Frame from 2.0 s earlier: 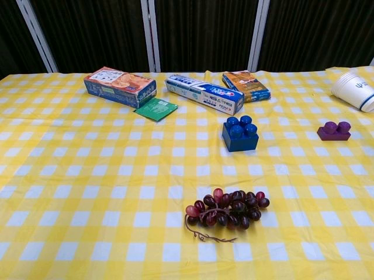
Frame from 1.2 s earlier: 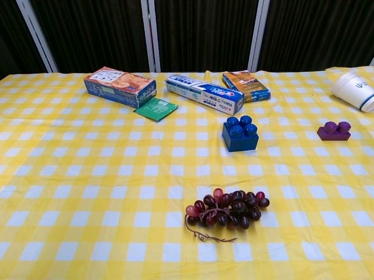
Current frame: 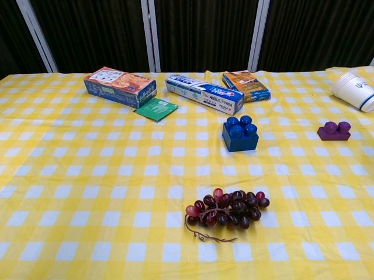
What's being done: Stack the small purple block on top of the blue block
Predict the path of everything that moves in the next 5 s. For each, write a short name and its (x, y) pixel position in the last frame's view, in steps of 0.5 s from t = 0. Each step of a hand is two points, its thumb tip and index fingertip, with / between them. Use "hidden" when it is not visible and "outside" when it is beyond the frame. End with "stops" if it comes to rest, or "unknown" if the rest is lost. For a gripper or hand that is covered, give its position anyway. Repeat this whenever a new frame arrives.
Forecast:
small purple block: (334, 132) (334, 132) (334, 132) (334, 132) (334, 132) (334, 132) (334, 132) (334, 132) (334, 132) (334, 129) (330, 123)
robot hand: outside (373, 129)/(358, 95) (354, 137)/(333, 104) (343, 139)/(325, 111) (339, 142)/(324, 119) (337, 144)/(327, 123) (338, 140)/(329, 123) (337, 138)/(330, 123) (335, 136)/(330, 125) (336, 134)/(330, 123) (332, 129)/(325, 117)

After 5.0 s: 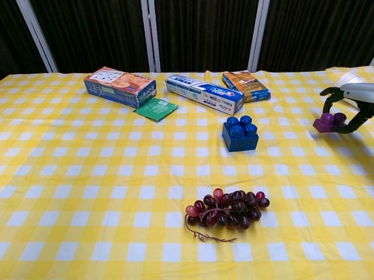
small purple block: (330, 123) (300, 111) (275, 101) (250, 111) (240, 115) (241, 117) (241, 121) (243, 124) (245, 127) stops
robot hand: (332, 129)/(325, 117) (304, 118)/(295, 102) (278, 109)/(269, 92) (252, 118)/(245, 102) (241, 121)/(235, 106) (242, 123)/(237, 109) (243, 128)/(237, 114) (245, 130)/(238, 117) (247, 133)/(241, 119) stops

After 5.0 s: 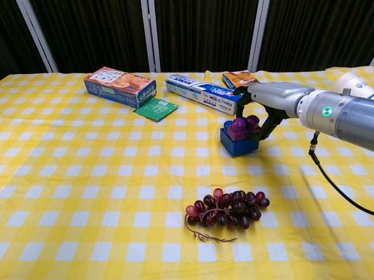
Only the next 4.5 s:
robot hand: (247, 135)/(239, 121) (248, 125)/(229, 95) (264, 119)/(243, 94) (280, 131)/(258, 110) (273, 138)/(252, 119) (268, 141)/(249, 122) (267, 144)/(246, 125) (282, 140)/(261, 119) (341, 118)/(311, 84) outside

